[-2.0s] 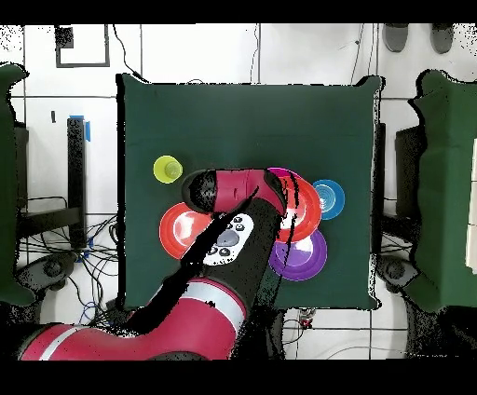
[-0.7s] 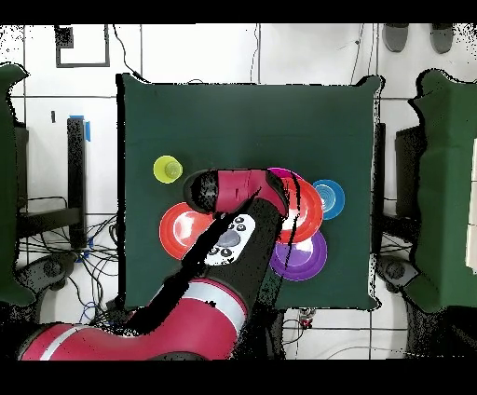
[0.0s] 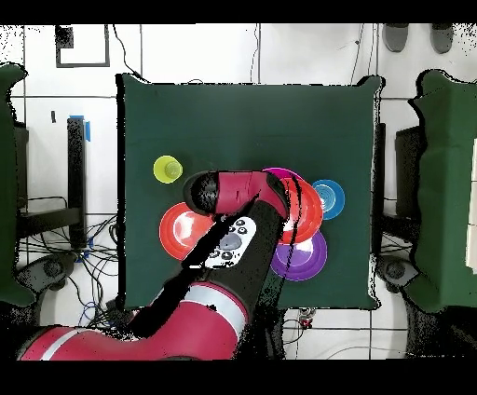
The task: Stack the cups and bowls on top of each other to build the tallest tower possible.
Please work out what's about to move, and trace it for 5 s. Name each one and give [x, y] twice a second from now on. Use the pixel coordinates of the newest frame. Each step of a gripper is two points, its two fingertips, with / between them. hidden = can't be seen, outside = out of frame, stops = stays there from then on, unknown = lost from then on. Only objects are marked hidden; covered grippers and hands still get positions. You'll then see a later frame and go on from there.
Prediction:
red bowl: [290, 211] [289, 213] [288, 215] [284, 216] [281, 217] [280, 217] [279, 217] [282, 217] hidden hidden hidden
gripper: [264, 207]/[264, 207] [263, 211]/[263, 211] [262, 211]/[262, 211] [258, 210]/[258, 210] [254, 210]/[255, 210] [248, 209]/[262, 212] [249, 209]/[263, 212] [256, 209]/[269, 212] [269, 204]/[283, 208] [274, 201]/[288, 206] [269, 197]/[283, 202]

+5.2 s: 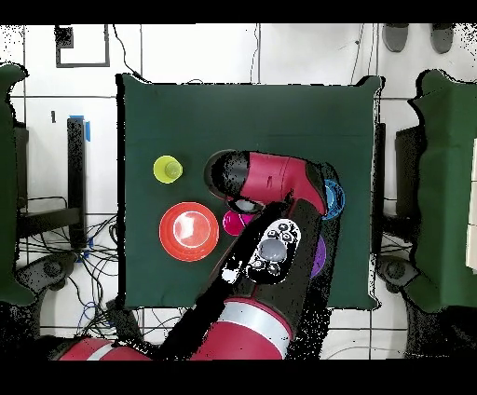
gripper: [268, 195]/[282, 199] [265, 189]/[279, 193] [261, 186]/[275, 190] [260, 187]/[274, 191] [252, 183]/[266, 188] [239, 171]/[254, 176] [230, 162]/[245, 166] [214, 156]/[229, 160] [204, 154]/[219, 157] [194, 159]/[208, 162] [189, 164]/[202, 169]

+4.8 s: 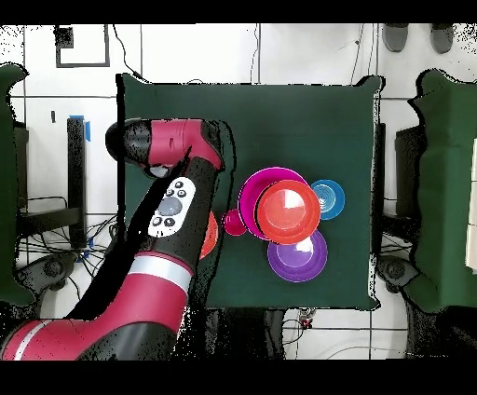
gripper: [191, 161]/[204, 166] [188, 167]/[201, 172] [190, 165]/[203, 171] [192, 165]/[203, 173] [184, 167]/[193, 177] [180, 174]/[188, 185] [184, 181]/[192, 191] [186, 183]/[193, 193] [184, 187]/[191, 196] stops

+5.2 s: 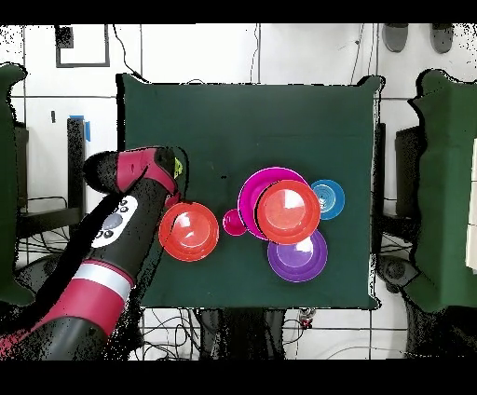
gripper: [182, 190]/[190, 199] [178, 191]/[186, 200] [177, 192]/[185, 200] [178, 196]/[186, 205] [177, 202]/[185, 211] [175, 203]/[183, 212] [174, 200]/[182, 209] [173, 202]/[181, 211] [174, 206]/[182, 215] [177, 210]/[185, 219] [177, 213]/[185, 222]

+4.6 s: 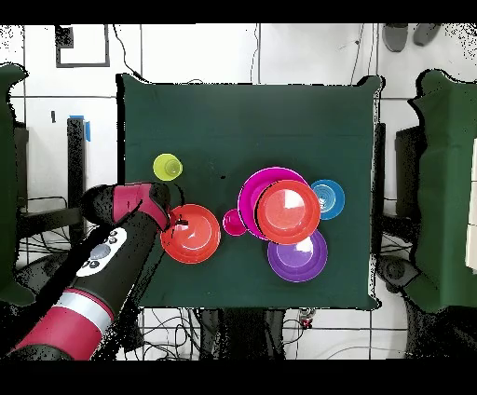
red bowl: [191, 234] [191, 235] [195, 239] [195, 239] [196, 238] [194, 237] [189, 236] [183, 233] [180, 233] [177, 240] [179, 242]
gripper: [177, 211]/[185, 220] [176, 213]/[184, 223] [181, 218]/[181, 218] [181, 218]/[181, 218] [181, 218]/[181, 218] [178, 217]/[178, 217] [171, 212]/[171, 212] [165, 210]/[165, 210] [163, 209]/[163, 209] [161, 215]/[161, 215] [165, 214]/[165, 214]

